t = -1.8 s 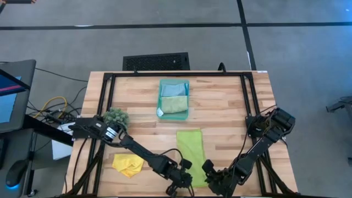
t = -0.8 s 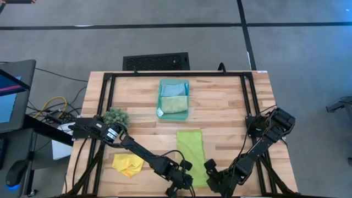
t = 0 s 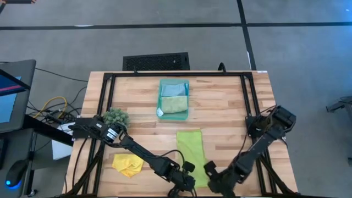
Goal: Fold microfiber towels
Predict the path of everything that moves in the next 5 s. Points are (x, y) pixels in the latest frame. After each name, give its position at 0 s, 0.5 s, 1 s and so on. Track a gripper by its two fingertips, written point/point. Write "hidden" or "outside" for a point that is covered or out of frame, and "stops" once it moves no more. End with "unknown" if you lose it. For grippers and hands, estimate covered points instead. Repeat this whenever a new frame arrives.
robot's left gripper: (189, 187)/(189, 188) (185, 187)/(185, 188) (185, 185)/(185, 186) (184, 186)/(183, 187) (190, 160)/(190, 160) (182, 134)/(182, 135) (188, 150)/(188, 151) (184, 179)/(183, 180) (186, 183)/(185, 184) (187, 180)/(187, 181) (190, 178)/(190, 179)
robot's right gripper: (210, 188)/(209, 186) (209, 186)/(209, 186) (197, 144)/(197, 144) (201, 136)/(201, 135) (201, 159)/(201, 159) (205, 179)/(205, 178) (198, 154)/(198, 154) (200, 134)/(200, 133) (204, 148)/(203, 148) (202, 183)/(201, 179) (200, 185)/(198, 177)

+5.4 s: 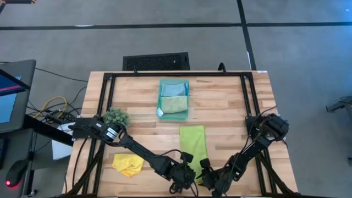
lime green microfiber towel: (195, 154) (195, 154) (195, 156) (197, 164) (197, 164) (196, 162) (195, 157) (195, 154) (195, 155) stops
robot's left gripper: (190, 173)/(190, 174) (190, 168)/(190, 169) (190, 164)/(190, 165) (188, 159)/(188, 159) (186, 160)/(186, 160) (187, 159)/(187, 160) (183, 156)/(183, 157) (182, 155)/(182, 155) (188, 170)/(188, 171) (184, 162)/(184, 163) (177, 151)/(177, 152)
robot's right gripper: (198, 185)/(196, 178) (198, 185)/(195, 178) (196, 177)/(196, 177) (204, 190)/(204, 189) (203, 188)/(203, 187) (203, 181)/(203, 181) (194, 158)/(194, 157) (191, 143)/(191, 143) (192, 145)/(192, 144) (194, 153)/(193, 153) (189, 153)/(189, 152)

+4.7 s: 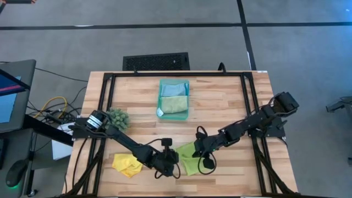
robot's left gripper: (178, 154)/(178, 155) (179, 150)/(179, 151) (179, 150)/(179, 151) (178, 153)/(178, 154) (180, 151)/(181, 152) (184, 153)/(184, 154) (185, 153)/(185, 154) (181, 149)/(181, 150) (183, 152)/(184, 153) (185, 157)/(185, 158) (186, 174)/(185, 175)
robot's right gripper: (193, 157)/(193, 156) (189, 150)/(189, 150) (189, 147)/(189, 147) (191, 146)/(191, 145) (191, 146)/(191, 145) (191, 147)/(191, 144) (196, 144)/(196, 139) (198, 141)/(198, 139) (195, 140)/(195, 139) (200, 156)/(200, 155) (200, 157)/(199, 156)

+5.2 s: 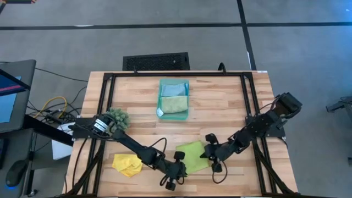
robot's left gripper: (186, 175)/(186, 176) (183, 154)/(184, 155) (184, 156)/(184, 157) (179, 153)/(179, 153) (180, 153)/(180, 154) (170, 142)/(170, 143) (179, 149)/(179, 150) (180, 151)/(180, 152) (181, 155)/(181, 155) (181, 155)/(181, 156) (172, 161)/(172, 162)
robot's right gripper: (200, 157)/(200, 157) (206, 165)/(205, 163) (202, 170)/(201, 167) (192, 174)/(190, 166) (192, 170)/(191, 167) (195, 174)/(194, 173) (192, 167)/(192, 166) (189, 155)/(189, 154) stops

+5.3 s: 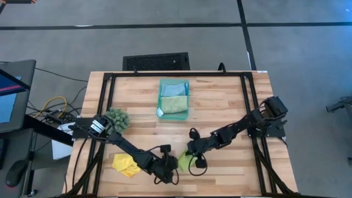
robot's left gripper: (176, 161)/(176, 161) (176, 157)/(176, 158) (174, 159)/(174, 160) (186, 162)/(186, 163) (180, 165)/(180, 166) (173, 170)/(173, 170) (172, 168)/(172, 169) (176, 157)/(176, 158) (167, 155)/(167, 156) (168, 156)/(169, 157) (172, 159)/(173, 160)
robot's right gripper: (186, 155)/(186, 154) (185, 155)/(185, 154) (182, 156)/(181, 149) (190, 154)/(190, 150) (189, 148)/(189, 146) (189, 153)/(189, 150) (180, 159)/(179, 154) (180, 163)/(179, 158) (178, 161)/(178, 156) (175, 155)/(176, 151) (184, 157)/(184, 153)

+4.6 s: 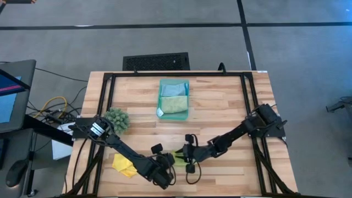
lime green microfiber towel: (184, 158) (185, 157) (184, 156) (181, 156) (179, 158) (181, 157) (180, 138) (175, 108) (173, 86) stops
robot's left gripper: (170, 157)/(170, 158) (173, 160)/(173, 161) (175, 150)/(175, 151) (170, 153)/(170, 154) (165, 157)/(165, 158) (154, 152)/(155, 152) (143, 150)/(144, 150) (147, 148)/(147, 149) (140, 127)/(140, 127) (138, 121)/(138, 121) (137, 121)/(137, 121)
robot's right gripper: (175, 156)/(176, 152) (186, 159)/(186, 155) (188, 155)/(188, 151) (187, 153)/(187, 149) (179, 155)/(179, 147) (181, 155)/(181, 153) (184, 147)/(184, 147) (180, 111)/(180, 110) (173, 85)/(173, 84) stops

